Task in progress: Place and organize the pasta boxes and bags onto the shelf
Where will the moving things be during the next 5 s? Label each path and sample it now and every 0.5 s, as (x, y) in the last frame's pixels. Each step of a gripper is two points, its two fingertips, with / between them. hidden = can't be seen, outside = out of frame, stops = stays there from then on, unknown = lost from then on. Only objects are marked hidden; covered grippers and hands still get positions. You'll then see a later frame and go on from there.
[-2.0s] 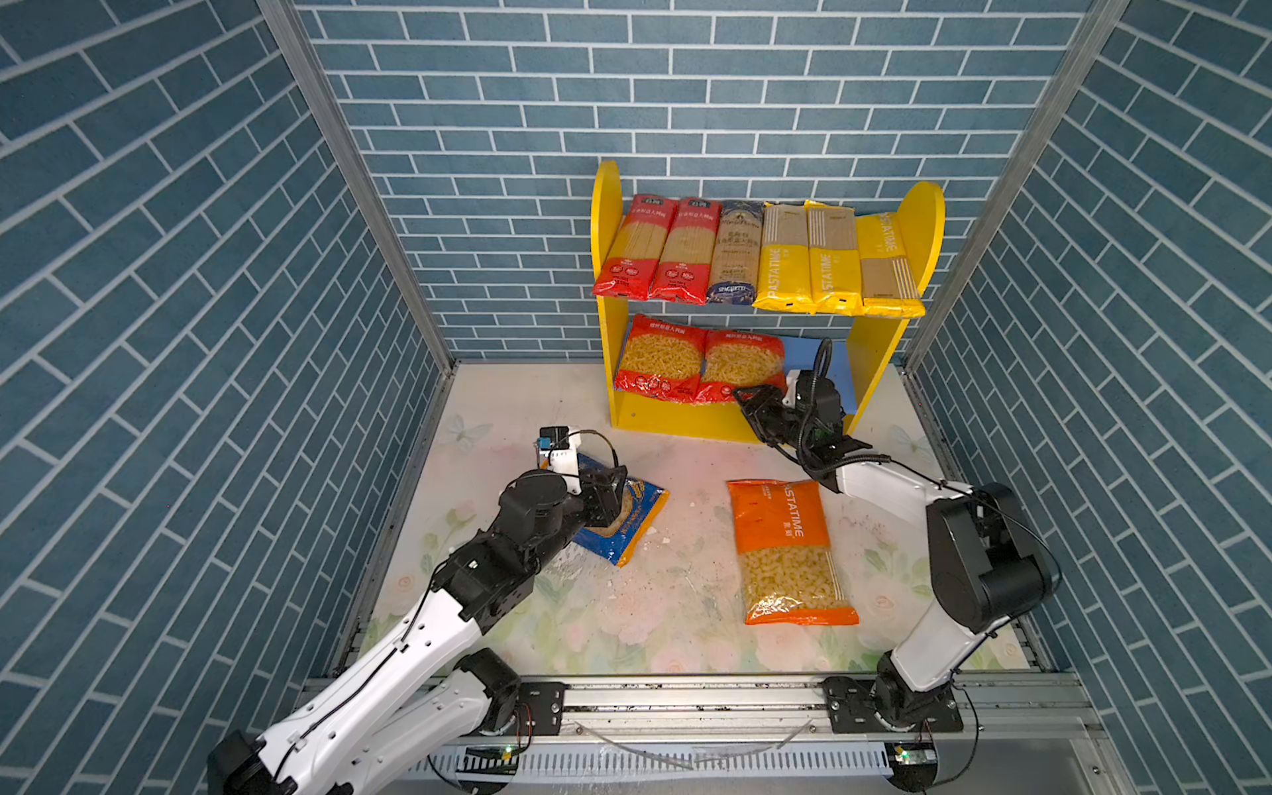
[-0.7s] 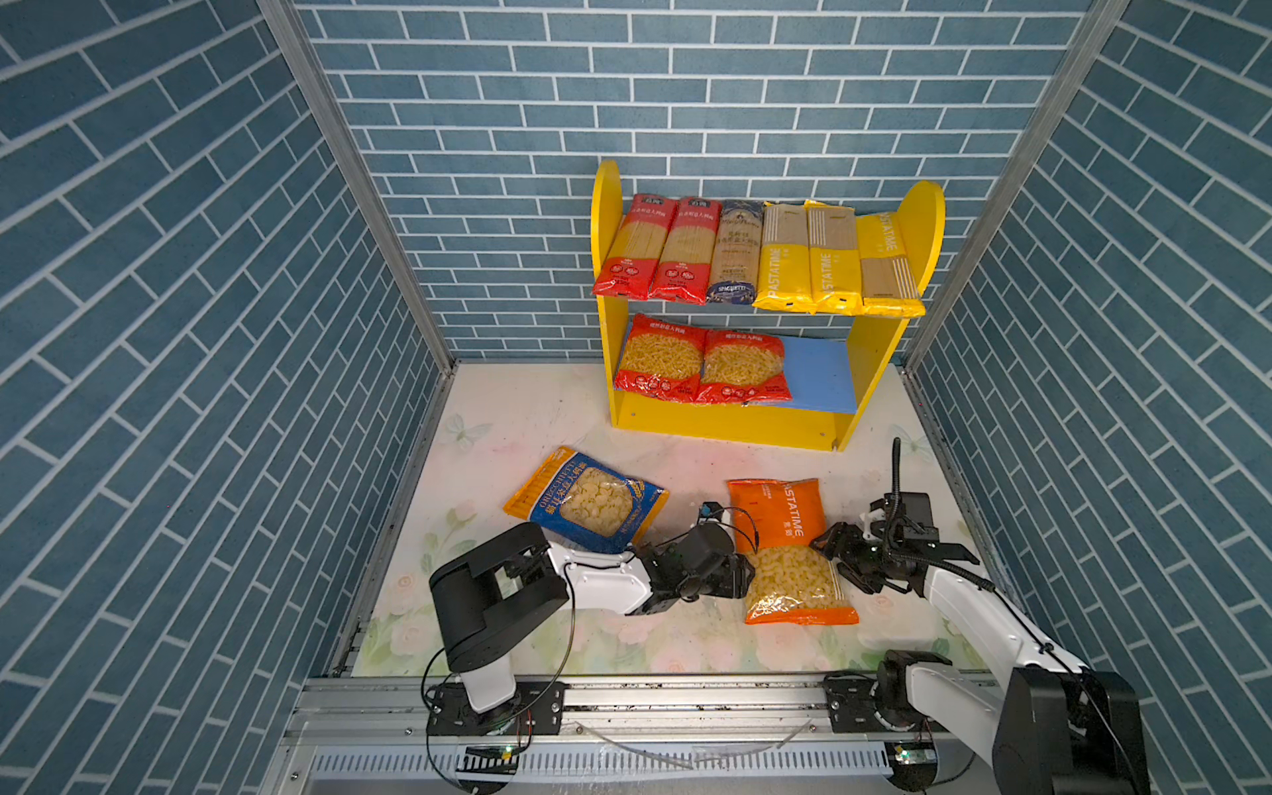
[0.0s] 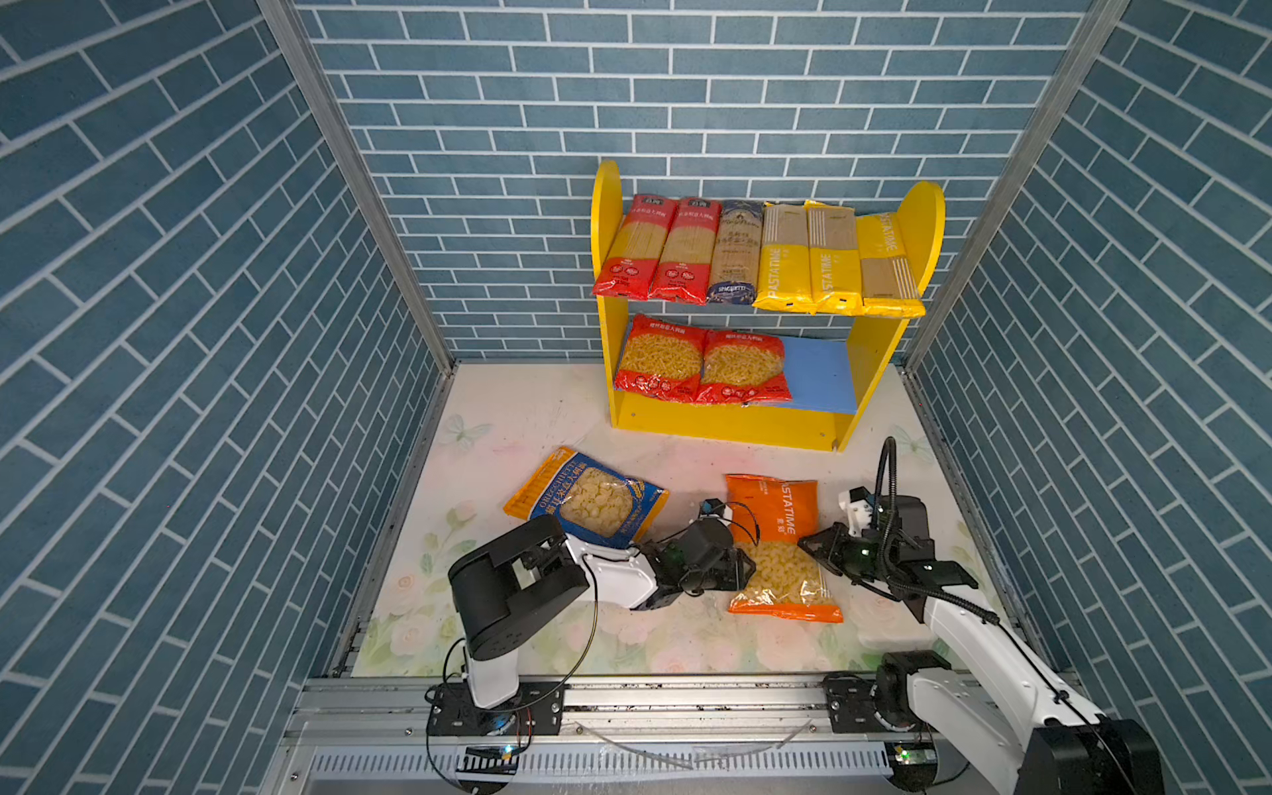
orange pasta bag: (779, 549) (779, 549) (777, 545) (789, 538) (836, 512) (841, 440) (824, 391) (811, 380) (789, 382) (804, 382) (817, 384)
robot's left gripper: (738, 567)/(755, 568) (732, 565)/(754, 566) (740, 558)/(754, 558) (738, 559)/(750, 559) (740, 533)/(755, 535) (732, 529)/(751, 533) (756, 458)/(778, 459) (752, 443)/(774, 442) stops
robot's right gripper: (799, 543)/(799, 543) (803, 540)/(826, 558) (790, 546)/(807, 559) (800, 539)/(802, 540) (835, 498)/(839, 499) (849, 417)/(853, 418) (840, 353)/(843, 354) (822, 345)/(824, 345) (783, 344)/(786, 344) (816, 349)/(820, 348) (851, 372)/(854, 372)

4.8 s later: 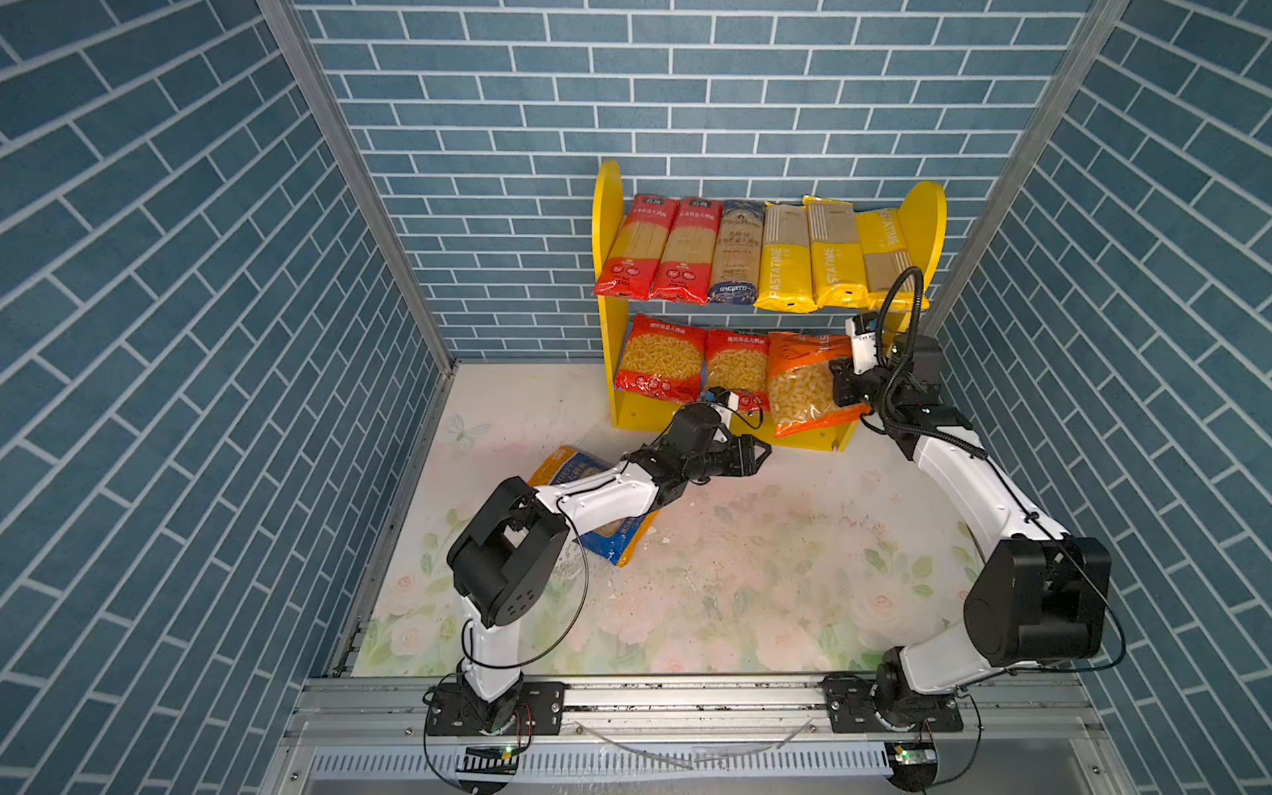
blue pasta bag: (588, 501) (588, 501) (588, 501) (588, 501) (588, 501) (588, 501) (588, 501) (588, 501) (607, 519) (635, 549) (636, 553)
robot's left gripper: (747, 448)/(769, 448) (758, 435)/(785, 434) (781, 425)/(803, 421) (796, 412)/(801, 411) (799, 383)/(803, 382) (759, 415)/(783, 411) (632, 482)/(665, 481) (542, 538)/(580, 522) (553, 553)/(582, 531) (561, 568)/(588, 548) (583, 582)/(610, 566)
robot's right gripper: (834, 363)/(838, 362) (848, 373)/(852, 374) (834, 365)/(837, 367) (845, 389)/(866, 404) (824, 436)/(836, 451) (814, 436)/(826, 449) (714, 510)/(736, 518) (634, 512)/(649, 519) (672, 531)/(672, 531) (681, 598)/(700, 596) (693, 547)/(716, 542)

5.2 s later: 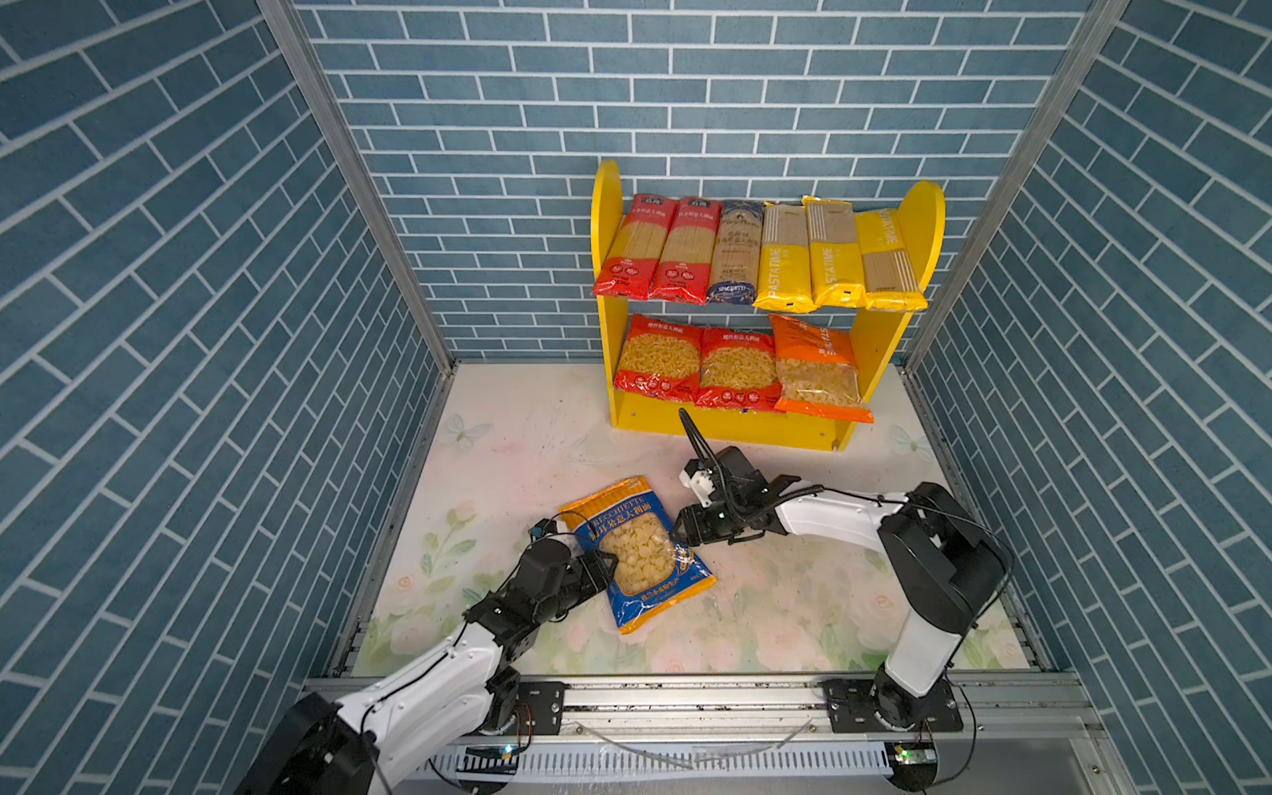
blue pasta bag: (636, 553) (640, 541) (682, 501) (717, 462) (727, 443) (724, 438) (725, 423) (724, 411) stops
robot's left gripper: (592, 575)/(617, 560) (609, 554)/(614, 552) (652, 496)/(656, 495) (697, 443)/(699, 442) (698, 429)/(701, 429) (695, 427)/(703, 427) (666, 444)/(687, 442) (651, 460)/(674, 458) (667, 455)/(691, 453) (690, 451)/(705, 450) (678, 448)/(696, 447)
robot's right gripper: (670, 537)/(689, 534) (667, 528)/(668, 528) (712, 502)/(713, 502) (758, 449)/(759, 449) (752, 459)/(768, 465) (718, 500)/(732, 505) (717, 454)/(729, 458) (701, 435)/(712, 438) (712, 451)/(727, 456) (748, 446)/(753, 448) (740, 446)/(748, 450)

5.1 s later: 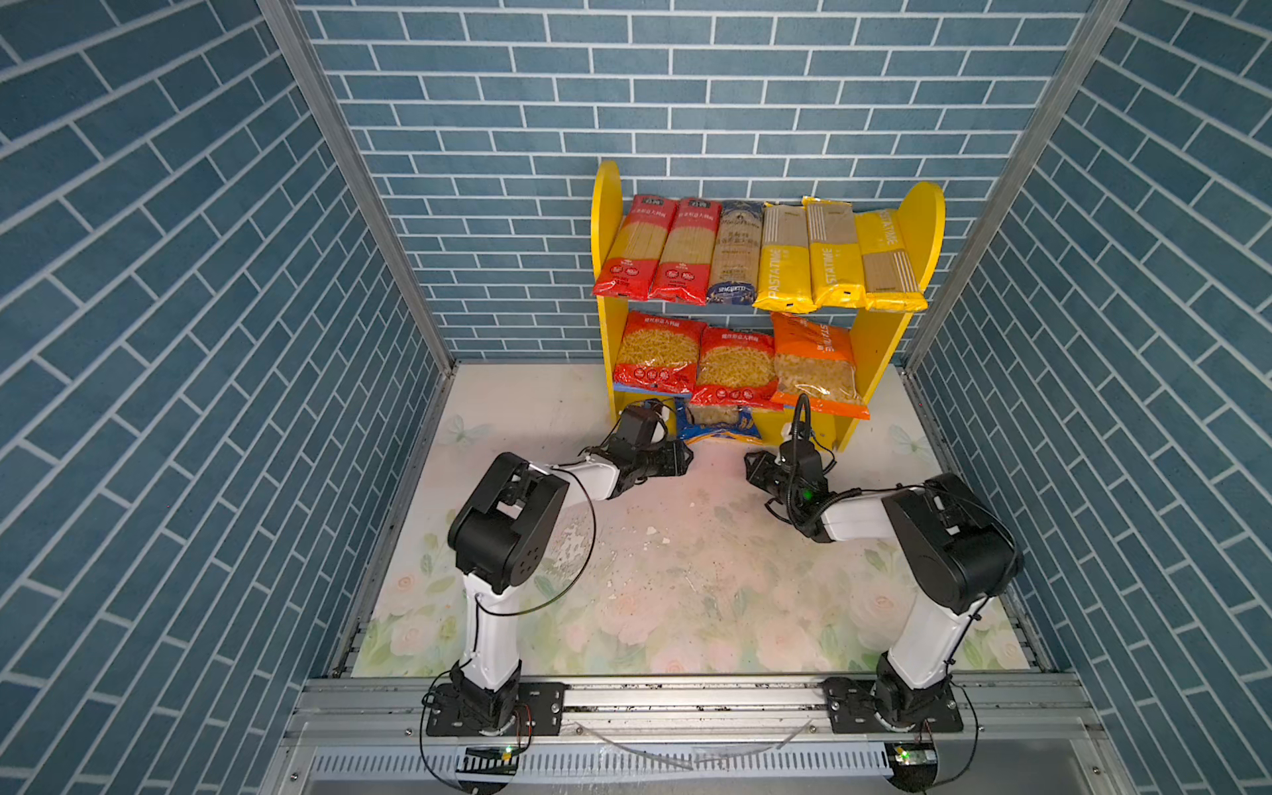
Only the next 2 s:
robot's left gripper: (670, 455)/(692, 454) (606, 481)/(639, 485) (480, 501)/(532, 495) (474, 485)/(525, 477) (475, 479)/(525, 471)
robot's right gripper: (746, 456)/(754, 460) (800, 473)/(817, 479) (899, 489)/(931, 500) (877, 481)/(910, 490) (869, 476)/(918, 490)

